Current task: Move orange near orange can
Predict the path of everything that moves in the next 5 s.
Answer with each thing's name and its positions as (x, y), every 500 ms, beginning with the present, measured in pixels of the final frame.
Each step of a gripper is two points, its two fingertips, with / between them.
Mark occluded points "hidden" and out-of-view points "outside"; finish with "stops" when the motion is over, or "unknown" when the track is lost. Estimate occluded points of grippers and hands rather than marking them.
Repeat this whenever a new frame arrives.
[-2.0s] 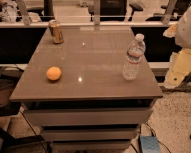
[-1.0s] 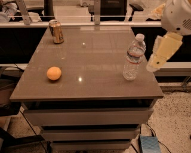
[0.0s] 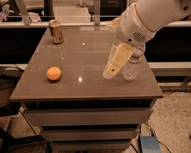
robot gripper: (106, 76)/(106, 27) (103, 77)/(104, 29) (93, 79)/(98, 33) (80, 80)/(87, 40) (72, 81)/(80, 43) (65, 82)/(73, 45) (59, 84)/(67, 47) (56, 85)/(64, 51) (52, 87)/(61, 55) (49, 86)/(57, 60) (48, 81)/(53, 67)

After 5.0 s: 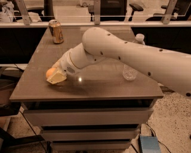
orange: (53, 74) (57, 66) (63, 56) (70, 49) (73, 50) (78, 47) (82, 39) (77, 36) (71, 35) (68, 36) (66, 37)
robot gripper: (48, 81)/(53, 67) (52, 73)/(56, 59) (59, 62)/(63, 49) (67, 56)/(69, 42) (70, 56)/(72, 43) (75, 53)/(77, 42) (79, 45)/(81, 34) (74, 41)/(76, 31) (67, 41)/(70, 30) (65, 41)/(67, 31) (63, 42)/(65, 33)

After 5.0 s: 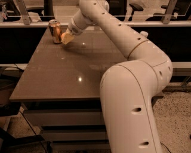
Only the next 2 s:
orange: (66, 37) (67, 39) (67, 41) stops
clear water bottle: (137, 56) hidden hidden hidden (159, 98)
robot gripper: (63, 42)/(65, 33) (62, 45)/(66, 32) (61, 47)/(66, 31) (62, 48)/(68, 30) (67, 48)/(73, 28)

